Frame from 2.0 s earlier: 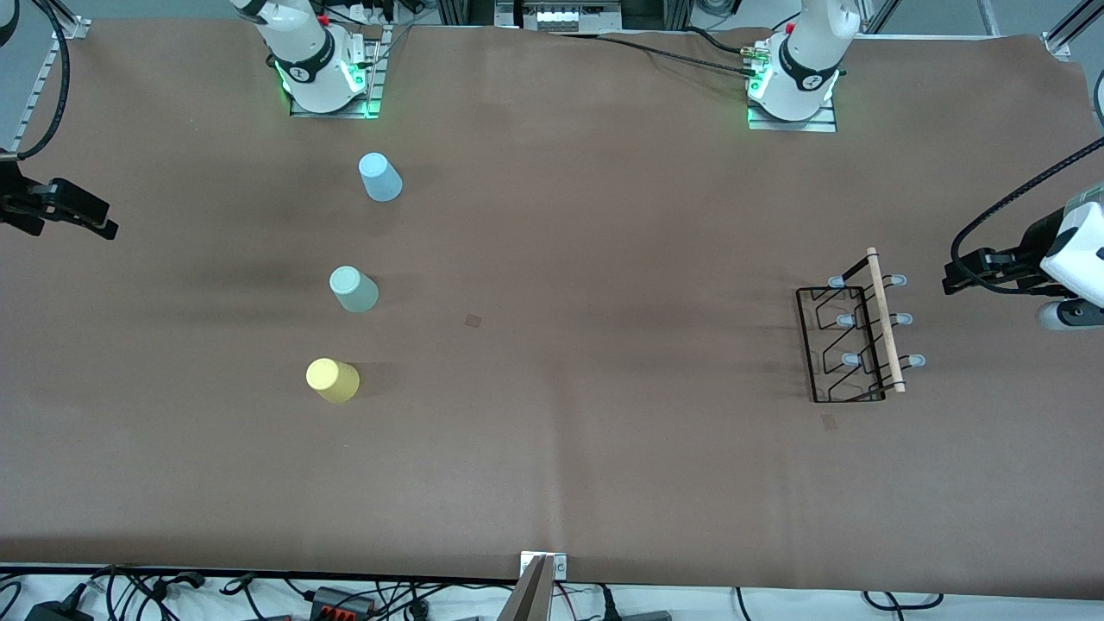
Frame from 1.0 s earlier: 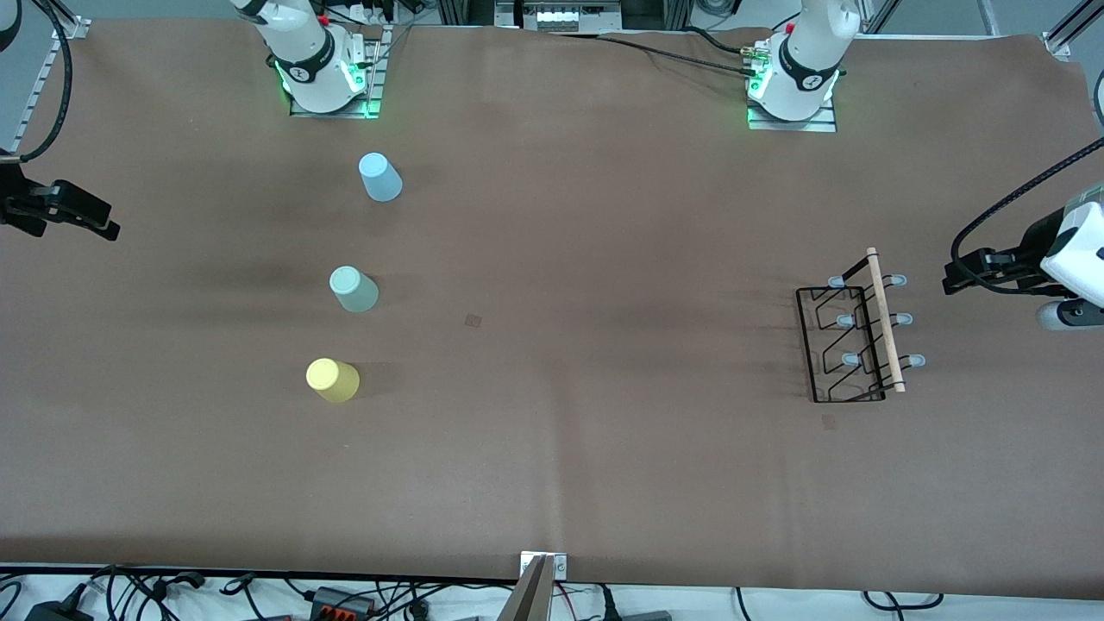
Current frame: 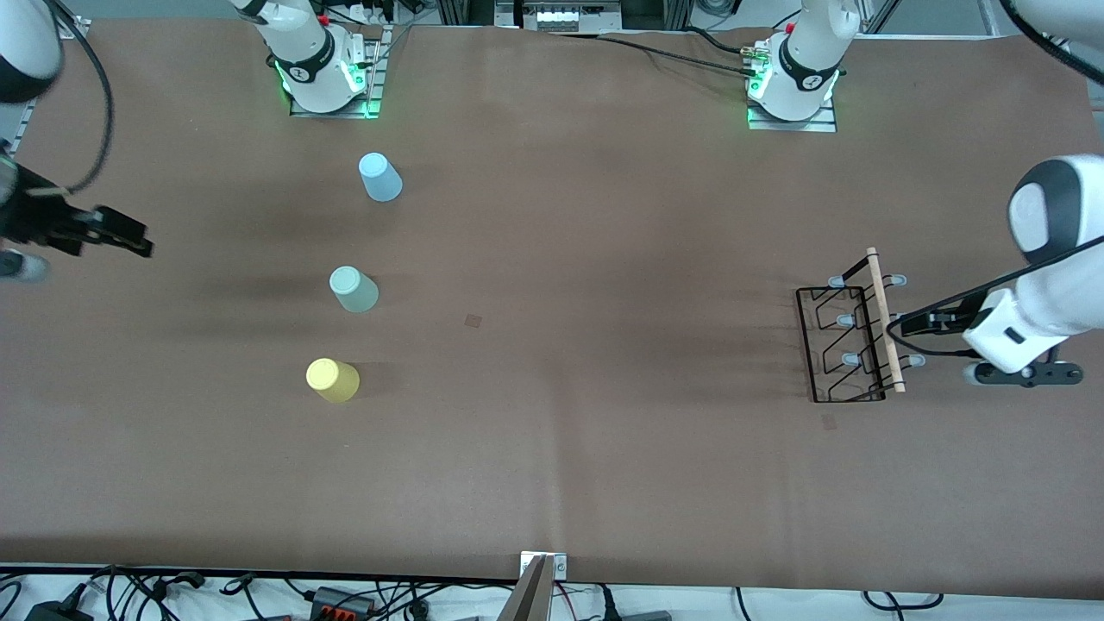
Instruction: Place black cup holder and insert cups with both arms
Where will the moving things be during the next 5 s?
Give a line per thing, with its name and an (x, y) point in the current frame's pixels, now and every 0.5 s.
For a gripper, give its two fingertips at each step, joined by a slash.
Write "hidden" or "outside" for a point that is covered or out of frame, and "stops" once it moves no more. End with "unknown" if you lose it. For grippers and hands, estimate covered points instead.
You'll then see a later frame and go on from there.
black wire cup holder with wooden handle: (857, 333) (857, 333) (857, 333) (857, 333) (821, 317) (757, 308) (673, 302) (588, 297) (551, 295) stops
pale green cup: (354, 288) (354, 288) (354, 288) (354, 288) (354, 288) (351, 290) (346, 294) (342, 297) (363, 290) (403, 277) (474, 247)
robot's left gripper: (905, 330)/(962, 329) (884, 321)/(934, 320) (860, 309)/(900, 309) (860, 306)/(882, 306) (843, 294)/(852, 294) (731, 265)/(740, 264) (612, 263)/(621, 262) (548, 268)/(556, 267) (525, 270)/(553, 267) (618, 304)/(671, 293) (759, 333)/(813, 318)
robot's right gripper: (85, 251)/(149, 252) (206, 293)/(262, 291) (267, 299)/(318, 298) (304, 290)/(352, 292) (318, 282)/(364, 288) (324, 278)/(368, 286) (327, 277)/(369, 285) (324, 283)/(355, 289) (305, 288)/(339, 295) (353, 275)/(387, 278) (449, 229)/(485, 229)

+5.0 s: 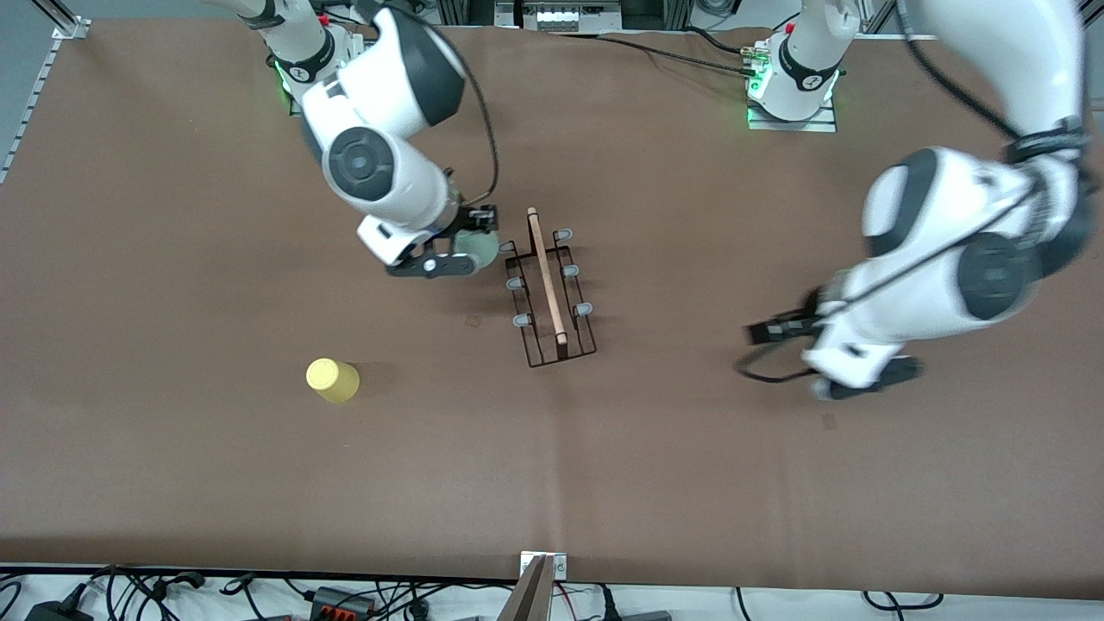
pale green cup: (474, 247) (498, 248) (507, 256) stops
robot's left gripper: (759, 333)/(813, 318) (899, 300)/(960, 286) (899, 273)/(962, 262) (899, 276)/(962, 266) (899, 282)/(962, 272) (899, 283)/(962, 273) (900, 284)/(964, 274) (900, 287)/(962, 277) stops
robot's right gripper: (449, 229)/(485, 229) (471, 235)/(506, 235) (482, 236)/(516, 235) (479, 248)/(526, 249) (365, 291)/(418, 308) (254, 365)/(302, 382) (275, 368)/(319, 381) (293, 369)/(337, 380) (297, 368)/(343, 377) (299, 372)/(343, 381) (305, 382)/(337, 388)

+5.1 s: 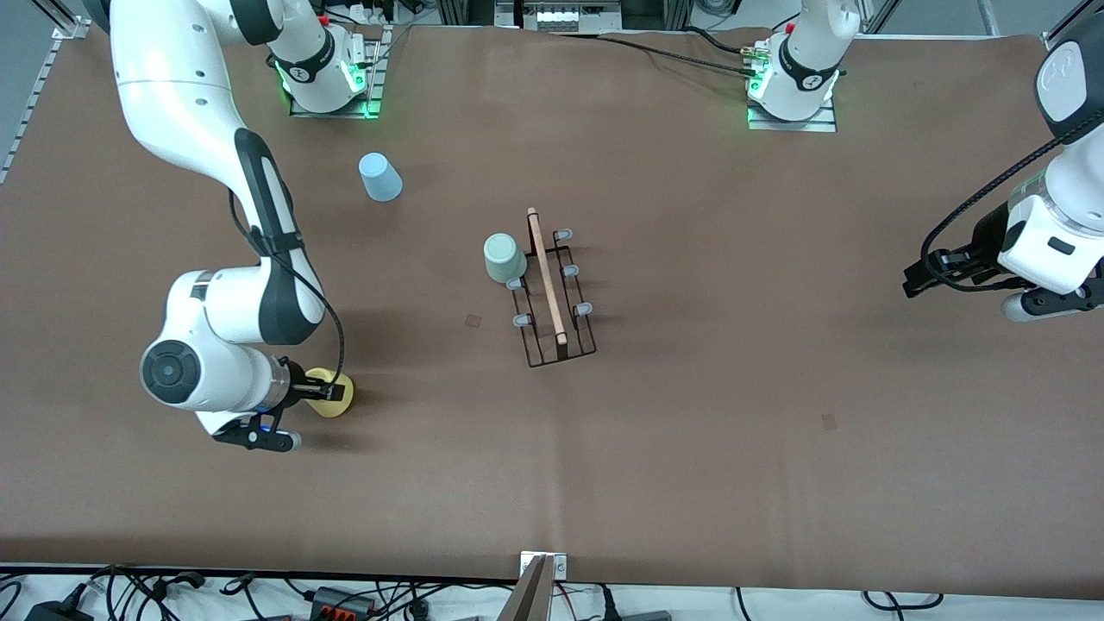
yellow cup: (328, 392) (381, 371) (473, 335) (513, 321) (525, 320) stops
robot's right gripper: (303, 386)/(335, 391) (360, 364)/(398, 364) (447, 327)/(486, 326) (486, 318)/(523, 316) (499, 315)/(535, 313) (504, 320)/(544, 319) (437, 321)/(493, 325) (248, 338)/(311, 347) (135, 339)/(197, 353) (40, 306)/(101, 318) (24, 282)/(90, 291)

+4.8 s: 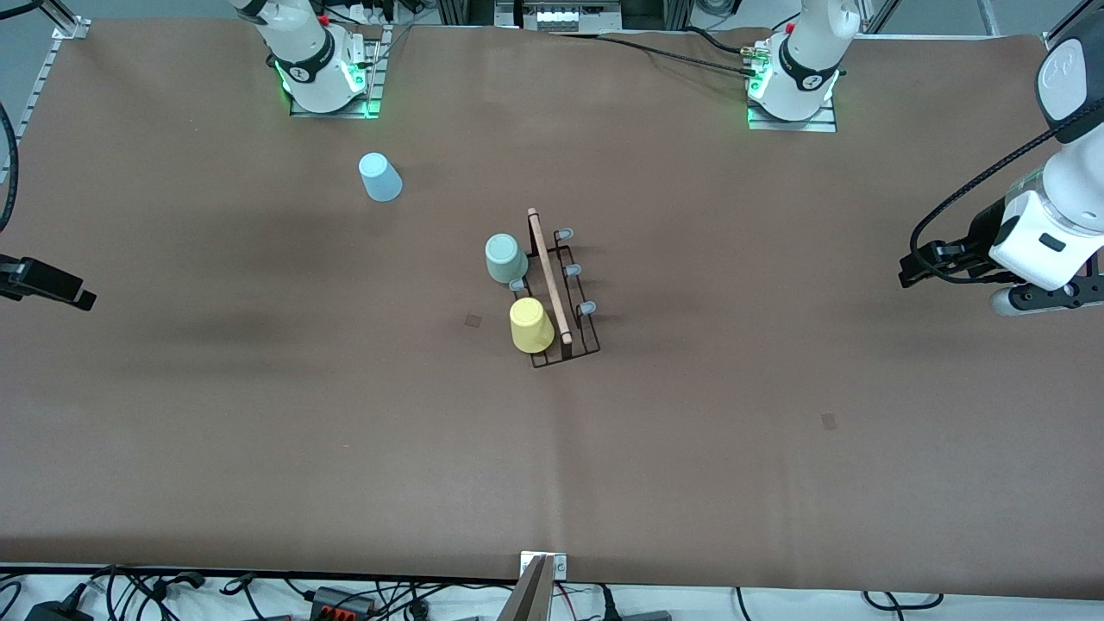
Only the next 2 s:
robot's right gripper: (26, 293)/(89, 303) (32, 272)/(99, 279) (52, 239)/(120, 244) (48, 232)/(117, 238) (50, 225)/(119, 228)

